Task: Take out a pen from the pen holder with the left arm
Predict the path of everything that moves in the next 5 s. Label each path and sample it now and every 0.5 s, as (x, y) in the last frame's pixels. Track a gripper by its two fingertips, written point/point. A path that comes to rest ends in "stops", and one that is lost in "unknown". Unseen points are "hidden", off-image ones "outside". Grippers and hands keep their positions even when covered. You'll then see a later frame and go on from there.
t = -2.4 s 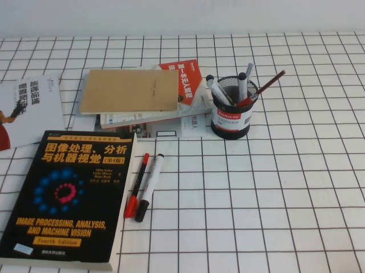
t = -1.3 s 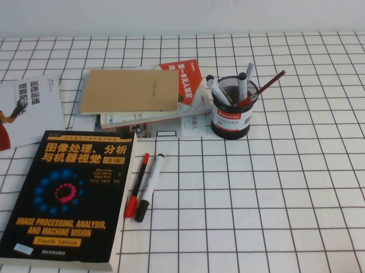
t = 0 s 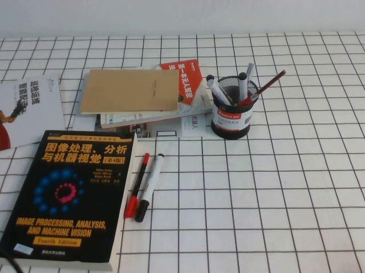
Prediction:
white paint marker: (226, 102) (226, 102) (226, 102) (226, 102) (226, 102) (227, 103) hidden (236, 78) (225, 77) (206, 76) (186, 118)
black robot gripper: outside (49, 87)/(64, 107) (142, 75)/(152, 94) (204, 95)/(212, 113) (227, 100)/(238, 116) (232, 93)/(245, 109) (227, 86)/(237, 95) (235, 57)/(247, 62) (236, 36)/(249, 44) (221, 30)/(233, 41) (201, 73)/(211, 83)

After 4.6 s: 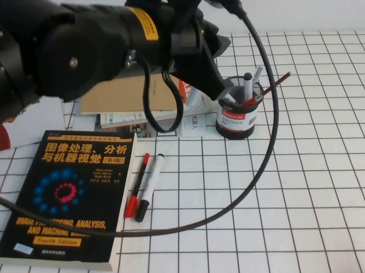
white paint marker: (202, 76) (182, 128) (162, 181) (157, 199) stops
black robot gripper: (218, 28)/(230, 41) (196, 85)/(206, 94) (175, 141)/(182, 146) (162, 156)/(172, 161) (154, 117)/(165, 121) (120, 100)/(130, 103) (88, 176)/(100, 180) (61, 221)/(72, 225) outside outside outside

